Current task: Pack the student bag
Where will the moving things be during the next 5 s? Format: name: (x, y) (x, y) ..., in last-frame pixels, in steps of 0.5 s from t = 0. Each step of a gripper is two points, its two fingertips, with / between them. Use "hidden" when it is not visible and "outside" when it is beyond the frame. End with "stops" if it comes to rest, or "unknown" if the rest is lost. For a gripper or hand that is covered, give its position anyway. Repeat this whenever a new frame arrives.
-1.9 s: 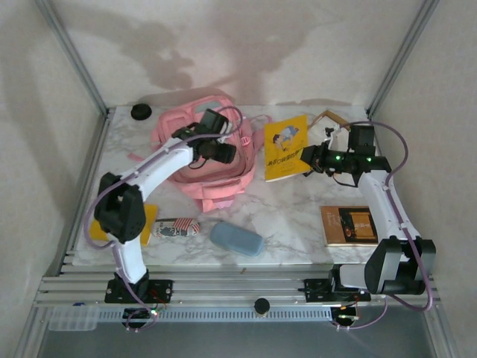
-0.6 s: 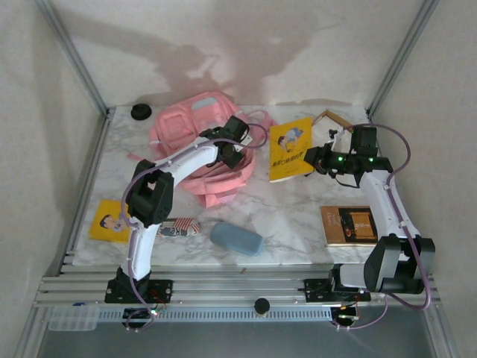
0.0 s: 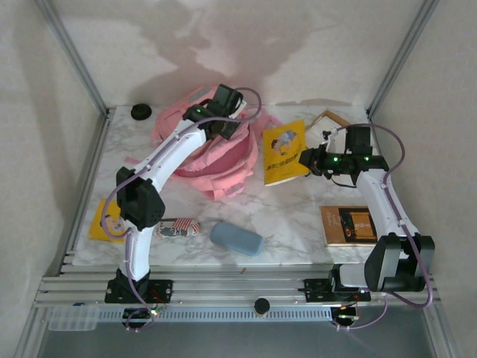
pink backpack: (208, 143) (213, 151) (214, 154) (214, 154) (214, 154) stops
yellow book: (285, 152) (250, 166) (224, 157) (223, 152) (222, 148) (220, 145) (218, 139) hidden hidden hidden hidden
robot's left gripper: (225, 121)/(225, 121) (221, 107)/(222, 108) (225, 113)/(226, 113) (223, 113)/(224, 113) (224, 112)/(225, 112) (228, 115)/(228, 115) (228, 115)/(229, 116) (228, 115)/(229, 116) (228, 115)/(229, 115) (230, 123)/(231, 123) (234, 144)/(243, 145)
robot's right gripper: (296, 161)/(297, 162) (263, 171)/(264, 172) (232, 163)/(233, 164) (226, 147)/(236, 154) (229, 163)/(241, 169) (224, 163)/(234, 170) (225, 140)/(231, 146) (227, 153)/(235, 160) (225, 143)/(234, 151) (239, 158)/(252, 165) (293, 157)/(308, 169)

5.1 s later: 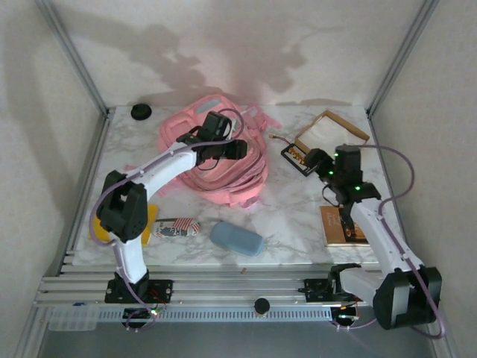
brown book: (354, 225) (354, 225) (354, 225) (347, 222) (343, 220) (337, 217) (327, 212) (316, 208) (312, 206) stops
robot's left gripper: (232, 149)/(244, 149) (257, 161)/(275, 162) (271, 178)/(290, 181) (272, 176)/(291, 179) (272, 177)/(292, 178) (284, 190)/(303, 188) (281, 192)/(302, 188) (283, 203)/(300, 200) (288, 206)/(303, 204) stops
robot's right gripper: (310, 157)/(327, 173) (371, 191)/(382, 217) (373, 194)/(384, 218) (357, 183)/(370, 205) (350, 167)/(364, 188) (364, 202)/(373, 228) (331, 197)/(344, 218) (323, 193)/(339, 213) (314, 205)/(330, 222) (312, 205)/(326, 218) (318, 201)/(326, 208)

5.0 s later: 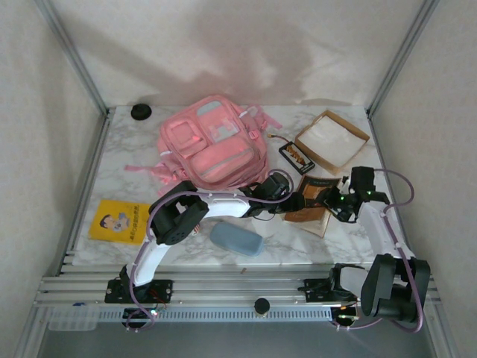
brown book: (312, 204) (311, 203) (309, 196) (302, 168) (290, 159) (278, 150) (271, 142) (271, 141) (275, 145) (286, 151) (297, 157)
robot's left gripper: (289, 206)/(303, 204) (289, 206)/(303, 204) (283, 203)/(300, 199) (255, 175)/(271, 165) (265, 166)/(271, 157) (264, 156)/(264, 155) (265, 150)/(266, 149) (264, 153)/(265, 151) (249, 151)/(259, 147) (227, 166)/(242, 170) (222, 163)/(237, 172)
robot's right gripper: (318, 201)/(326, 208) (322, 202)/(324, 204) (323, 198)/(323, 198) (312, 166)/(312, 166) (289, 153)/(289, 153) (288, 151)/(290, 153) (281, 152)/(287, 164) (282, 153)/(283, 156) (292, 156)/(293, 158) (307, 167)/(308, 169) (308, 169)/(309, 170)

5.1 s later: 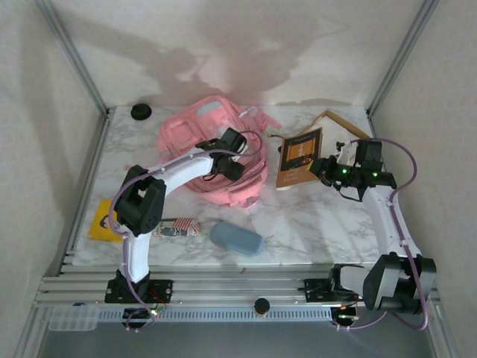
brown book: (300, 158) (300, 156) (289, 155) (252, 160) (229, 159) (222, 148) (222, 149) (220, 148) (217, 143) hidden hidden
robot's left gripper: (224, 163)/(236, 171) (232, 161)/(233, 161) (223, 142)/(223, 142) (209, 125)/(209, 125) (210, 124)/(211, 124) (211, 124)/(211, 124) (213, 125)/(214, 125) stops
robot's right gripper: (308, 169)/(309, 170) (308, 167)/(310, 169) (302, 163)/(304, 164) (260, 168)/(261, 170) (231, 163)/(232, 164) (224, 147)/(230, 151) (230, 158)/(245, 169) (225, 159)/(236, 173) (227, 149)/(235, 161) (229, 150)/(233, 156) (234, 147)/(234, 147)

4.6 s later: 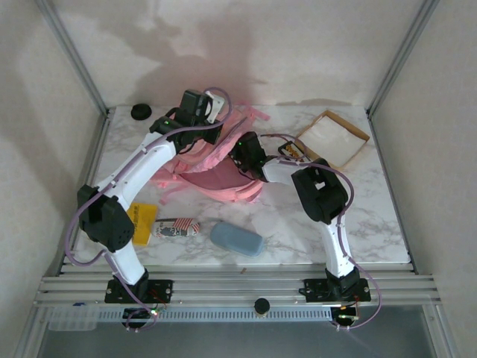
yellow book: (123, 222) (123, 222) (123, 222) (123, 222) (123, 222) (123, 222) (123, 222) (124, 221) (127, 215) (131, 210) (132, 207)
robot's left gripper: (216, 125)/(216, 125) (216, 125)/(216, 125) (216, 125)/(217, 125) (221, 152)/(227, 152) (171, 167)/(187, 153) (117, 231)/(125, 204) (122, 250)/(128, 223) (123, 251)/(129, 229) (124, 245)/(133, 228) (127, 231)/(136, 217) (123, 222)/(130, 205)
robot's right gripper: (231, 150)/(233, 154) (234, 147)/(234, 147) (232, 151)/(235, 153) (271, 150)/(279, 154) (231, 161)/(246, 161) (186, 185)/(202, 181) (170, 186)/(189, 181) (162, 187)/(181, 182) (152, 190)/(167, 184) (151, 191)/(164, 185) (147, 188)/(161, 182)

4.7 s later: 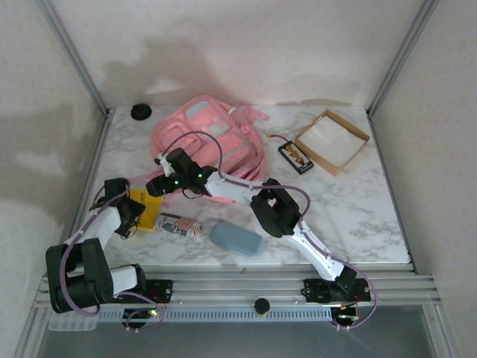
yellow book: (132, 207) (131, 207) (131, 207) (130, 207) (130, 207) (127, 204) (139, 177) (154, 157) (174, 150) (193, 142) (204, 135)
robot's left gripper: (128, 228)/(138, 212) (124, 224)/(130, 206) (127, 230)/(131, 211) (128, 229)/(131, 214) (129, 229)/(131, 215) (128, 227)/(132, 209) (113, 200)/(116, 175) (137, 174)/(137, 152) (160, 161)/(155, 142) (192, 152)/(187, 134) (192, 142)/(191, 139)
robot's right gripper: (149, 189)/(161, 183) (147, 188)/(161, 182) (148, 192)/(160, 186) (153, 200)/(162, 195) (154, 201)/(160, 199) (152, 195)/(153, 195) (146, 164)/(147, 164) (160, 150)/(160, 150) (177, 139)/(177, 139) (199, 134)/(199, 134) (219, 136)/(220, 137)

